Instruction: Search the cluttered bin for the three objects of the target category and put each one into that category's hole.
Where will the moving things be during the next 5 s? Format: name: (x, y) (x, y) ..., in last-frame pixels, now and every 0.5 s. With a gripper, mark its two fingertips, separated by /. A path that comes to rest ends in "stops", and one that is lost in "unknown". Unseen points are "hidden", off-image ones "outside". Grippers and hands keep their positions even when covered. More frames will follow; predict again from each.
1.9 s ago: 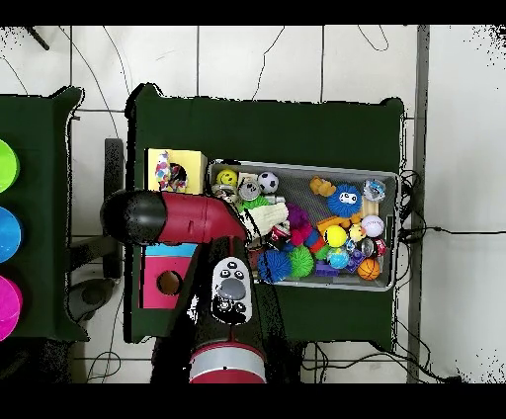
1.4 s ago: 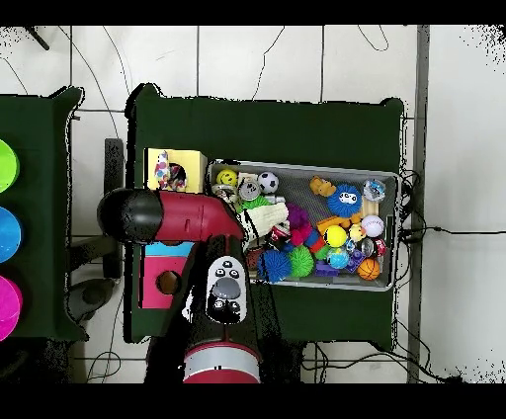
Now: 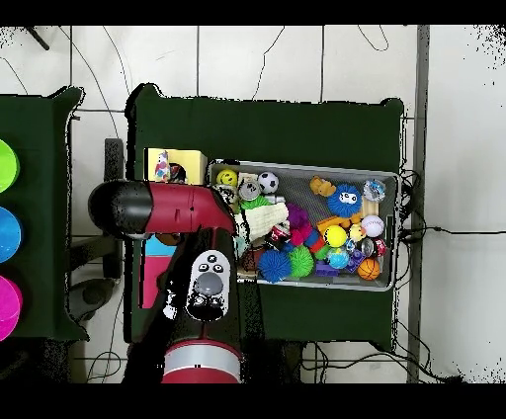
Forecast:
gripper: (165, 210)/(165, 210) (165, 208)/(165, 208) (165, 195)/(165, 195) (175, 168)/(175, 168) (198, 160)/(198, 160) (205, 160)/(205, 160) (194, 169)/(194, 169) (184, 170)/(184, 170) (177, 169)/(177, 169) (178, 175)/(178, 175) (182, 177)/(182, 177)

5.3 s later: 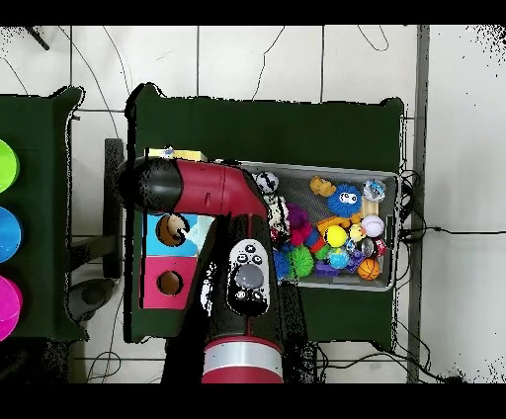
gripper: (182, 178)/(182, 178) (183, 179)/(183, 179) (185, 178)/(185, 178) (186, 177)/(186, 177) (187, 177)/(187, 177) (190, 173)/(190, 173) (189, 177)/(189, 177) (193, 196)/(193, 196) (204, 204)/(204, 204) (191, 202)/(191, 202) (182, 197)/(182, 197)

